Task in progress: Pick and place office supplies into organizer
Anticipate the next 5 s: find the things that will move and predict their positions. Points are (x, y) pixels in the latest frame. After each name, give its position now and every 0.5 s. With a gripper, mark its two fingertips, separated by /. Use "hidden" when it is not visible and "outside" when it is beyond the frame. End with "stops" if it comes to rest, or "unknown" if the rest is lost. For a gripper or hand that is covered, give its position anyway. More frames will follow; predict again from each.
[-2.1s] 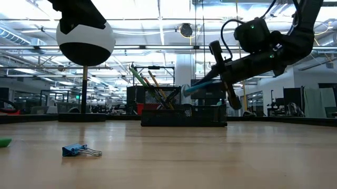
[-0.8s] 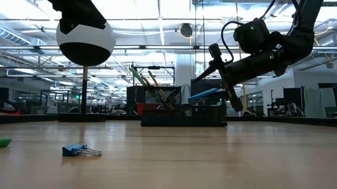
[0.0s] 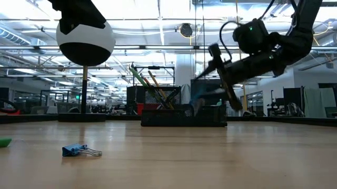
blue eraser: (197, 103) (203, 115) (206, 119) stops
robot's left gripper: (106, 26)/(107, 23) (106, 26)/(107, 22) (105, 26)/(106, 22) (96, 17)/(95, 12) (89, 3)/outside (71, 7)/outside (49, 0)/outside (36, 16)/(28, 6) (8, 39)/outside outside outside
robot's right gripper: (192, 81)/(198, 94) (191, 75)/(195, 88) (188, 59)/(190, 72) (187, 48)/(188, 61) (188, 48)/(189, 61) (194, 10)/(190, 24) (191, 18)/(188, 33) (189, 26)/(187, 41) stops

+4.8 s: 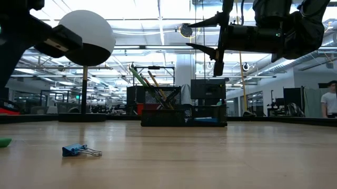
robot's left gripper: outside (2, 90)/outside (12, 102)/outside (10, 137)/outside (12, 158)/outside (9, 160)/outside outside outside (8, 161)/outside outside outside

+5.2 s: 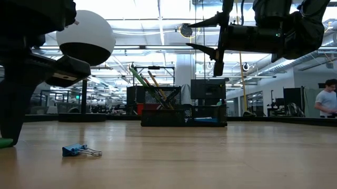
green eraser: (3, 142) (17, 138) (41, 108) (91, 76) (125, 62) (141, 68) (147, 69) (152, 69) (156, 70) stops
robot's left gripper: (1, 158)/outside (26, 139)/(14, 140) (52, 110)/(42, 111) (104, 72)/(100, 71) (137, 59)/(136, 57) (152, 64)/(152, 63) (157, 68)/(157, 67) (157, 70)/(157, 70) (163, 67)/(163, 66) stops

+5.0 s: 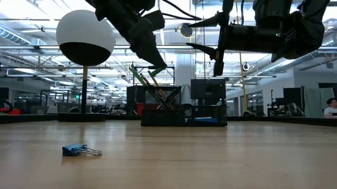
green eraser: (158, 70) (167, 101) (169, 114) (170, 118) stops
robot's left gripper: (165, 68)/(165, 67) (165, 68)/(165, 66) (165, 68)/(165, 66) (164, 66)/(165, 63) (167, 57)/(167, 52) (161, 42)/(158, 35) (132, 32)/(124, 20) (112, 23)/(99, 2) (109, 48)/(95, 34) (101, 85)/(89, 76) (105, 85)/(94, 77)

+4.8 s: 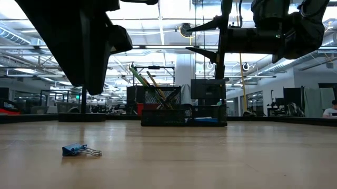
robot's left gripper: (95, 91)/(82, 85) (101, 88)/(90, 79) (82, 122)/(64, 120) (89, 121)/(69, 120) (91, 120)/(72, 120) (87, 121)/(58, 121) (100, 120)/(48, 121) (101, 144)/(61, 153) (89, 153)/(50, 165) (66, 158)/(14, 171) (82, 155)/(44, 167)

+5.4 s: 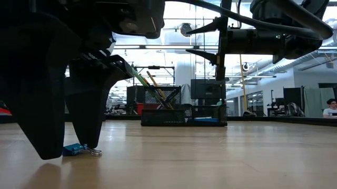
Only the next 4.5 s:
blue binder clip: (80, 150) (86, 147) (88, 146) (88, 143) (89, 135) (93, 114) (108, 94) (130, 76) (140, 75) (143, 79)
robot's left gripper: (88, 155)/(53, 166) (89, 156)/(76, 161) (82, 157)/(79, 158) (78, 156)/(77, 157) (80, 139)/(78, 140) (82, 125)/(81, 126) (105, 93)/(104, 93) (126, 74)/(126, 74) (138, 74)/(138, 74) (141, 78)/(141, 78)
robot's right gripper: (187, 35)/(187, 49) (187, 35)/(187, 49) (187, 35)/(187, 49) (187, 35)/(187, 49) (187, 35)/(187, 49) (187, 35)/(187, 49) (187, 39)/(187, 53) (187, 41)/(188, 55) (188, 33)/(187, 47) outside/(210, 1)

